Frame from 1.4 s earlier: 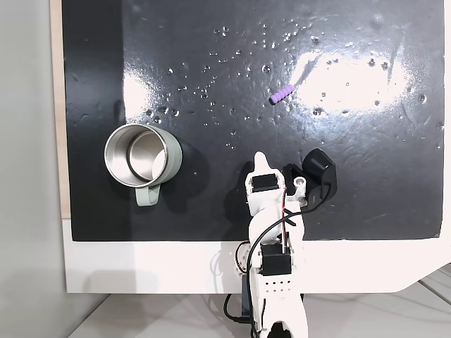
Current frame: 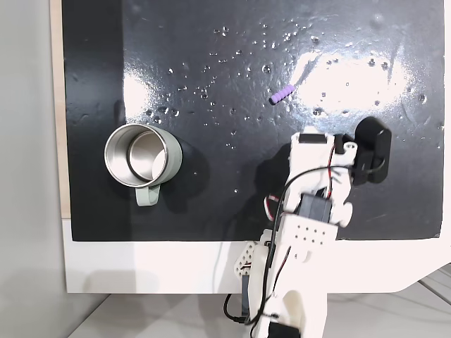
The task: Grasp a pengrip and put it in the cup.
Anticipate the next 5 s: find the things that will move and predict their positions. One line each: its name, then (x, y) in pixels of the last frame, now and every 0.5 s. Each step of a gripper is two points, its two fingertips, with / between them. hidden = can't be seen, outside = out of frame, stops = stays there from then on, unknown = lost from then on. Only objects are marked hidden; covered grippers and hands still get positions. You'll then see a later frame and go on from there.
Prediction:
gripper: (311, 131)/(311, 131) (325, 100)/(325, 100) (325, 95)/(325, 95) (321, 82)/(318, 74) (300, 88)/(291, 73) (290, 104)/(281, 89) (285, 110)/(283, 108) (280, 111)/(279, 110) (205, 117)/(205, 116) (146, 151)/(145, 150) (129, 157)/(123, 154)

